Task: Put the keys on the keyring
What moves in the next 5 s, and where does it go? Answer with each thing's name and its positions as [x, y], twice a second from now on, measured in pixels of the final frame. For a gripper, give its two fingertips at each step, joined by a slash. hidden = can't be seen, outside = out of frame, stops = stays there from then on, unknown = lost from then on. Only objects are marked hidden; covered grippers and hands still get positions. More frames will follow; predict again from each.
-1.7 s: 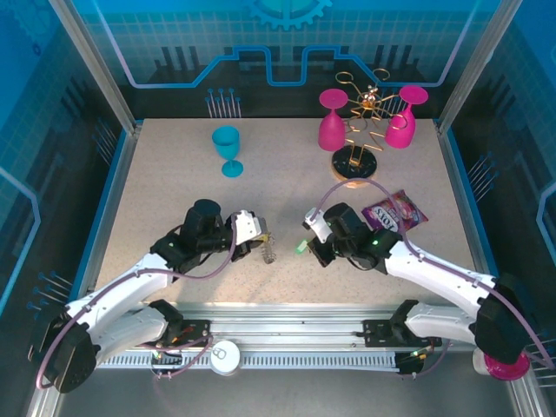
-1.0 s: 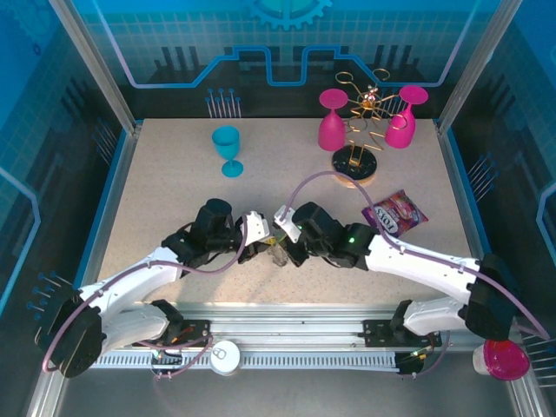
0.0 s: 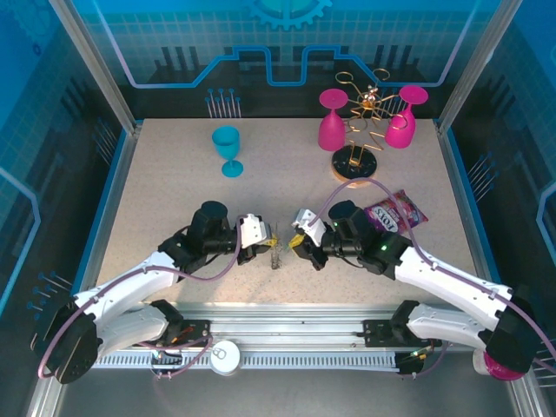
metal keyring plate with small rings: [276, 248] [277, 248] [277, 248] [276, 246] [277, 247] [278, 248] [280, 249] [284, 255] stops
key with green tag: [291, 248] [285, 247] [282, 246] [281, 244] [277, 246] [272, 249] [268, 252] [285, 251] [286, 256] stops
robot's left gripper: [276, 240]/[276, 241] [277, 239]/[277, 239] [277, 240]/[277, 240] [276, 238]/[276, 239] [275, 236]/[275, 236] [275, 236]/[275, 236] [278, 236]/[278, 236] [283, 242]/[283, 243] [283, 248]/[283, 248] stops
robot's right gripper: [292, 245]/[292, 245] [285, 242]/[285, 242] [282, 240]/[282, 240] [281, 236]/[281, 235] [283, 234]/[284, 234] [284, 235]/[285, 235] [294, 231]/[304, 222] [299, 246]/[302, 236] [291, 250]/[291, 242] stops

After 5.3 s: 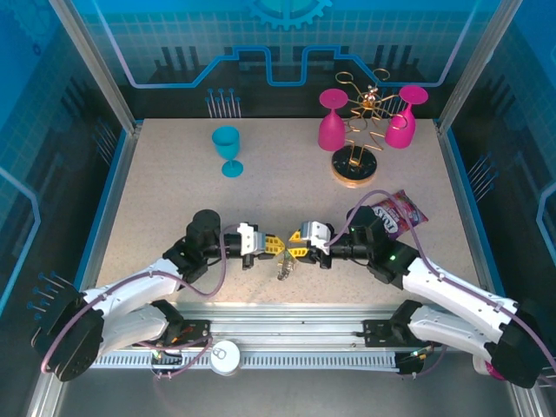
key with yellow tag: [288, 265] [281, 261] [278, 260] [275, 259] [277, 260] [276, 262] [275, 264] [273, 267] [273, 267] stops

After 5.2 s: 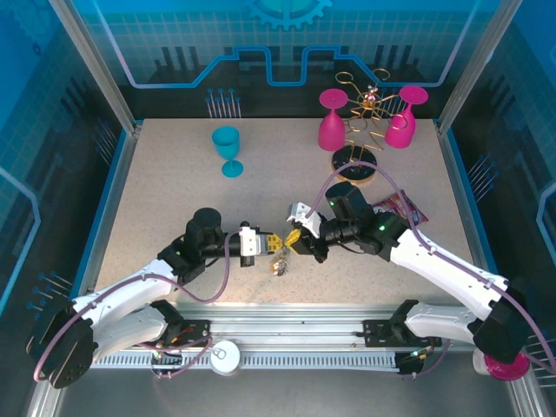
robot's right gripper: [288, 244]/[288, 243] [288, 246]/[288, 245] [296, 249]/[298, 238] [296, 248]/[297, 237] [293, 248]/[294, 237] [289, 248]/[289, 240] [287, 245]/[287, 244] [287, 240]/[287, 240] [285, 242]/[285, 242] [293, 245]/[296, 233] [289, 238]/[290, 234]

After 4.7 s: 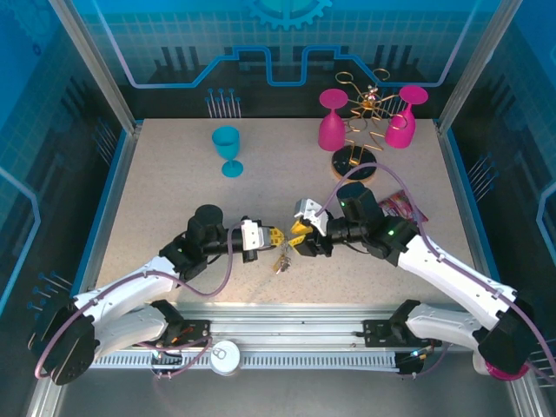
key with yellow tag: [278, 264] [279, 263] [280, 260] [280, 257] [281, 256] [281, 254] [279, 253] [277, 253] stops
key with yellow tag: [281, 262] [281, 261] [282, 258] [284, 257] [286, 256] [288, 255] stops

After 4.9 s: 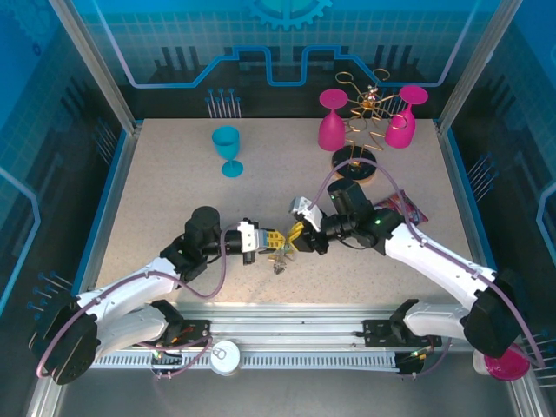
robot's right gripper: [289, 241]/[290, 237] [298, 245]/[300, 234] [290, 247]/[291, 237] [289, 241]/[289, 241] [287, 237]/[287, 237] [288, 241]/[288, 240] [285, 239]/[285, 238] [295, 241]/[298, 229] [299, 251]/[302, 238] [288, 254]/[291, 238] [280, 248]/[282, 240]

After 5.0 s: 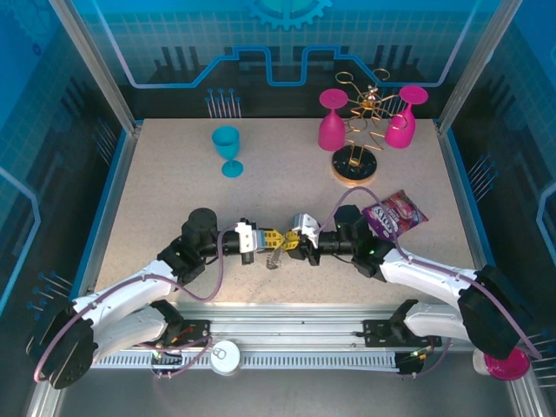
metal keyring plate with small rings: [275, 251] [289, 252] [290, 250] [281, 243] [259, 232] [277, 235] [291, 242] stops
key with green tag: [287, 245] [292, 240] [293, 237] [283, 225] [270, 218] [286, 229] hidden hidden [328, 246] stops
key with yellow tag: [275, 257] [279, 262] [278, 262] [275, 259] [253, 245] [244, 231] [255, 230] [255, 230] hidden hidden hidden
key with yellow tag: [286, 248] [290, 254] [278, 257] [278, 256] [254, 243] [253, 224] [265, 215] [265, 215] [264, 223] hidden hidden
robot's left gripper: [283, 239]/[284, 240] [282, 240]/[282, 240] [282, 232]/[283, 246] [260, 200]/[275, 224] [215, 183]/[241, 189] [228, 197]/[251, 201] [230, 198]/[253, 202] [231, 199]/[253, 203] [257, 218]/[272, 224] [304, 246]/[313, 250] [311, 246]/[319, 249]
robot's right gripper: [281, 246]/[282, 242] [293, 239]/[294, 239] [293, 234]/[293, 234] [285, 227]/[285, 227] [262, 218]/[262, 218] [306, 241]/[306, 240] [333, 249]/[337, 240] [321, 243]/[327, 236] [321, 229]/[327, 227] [341, 237]/[348, 237] [341, 239]/[348, 239]

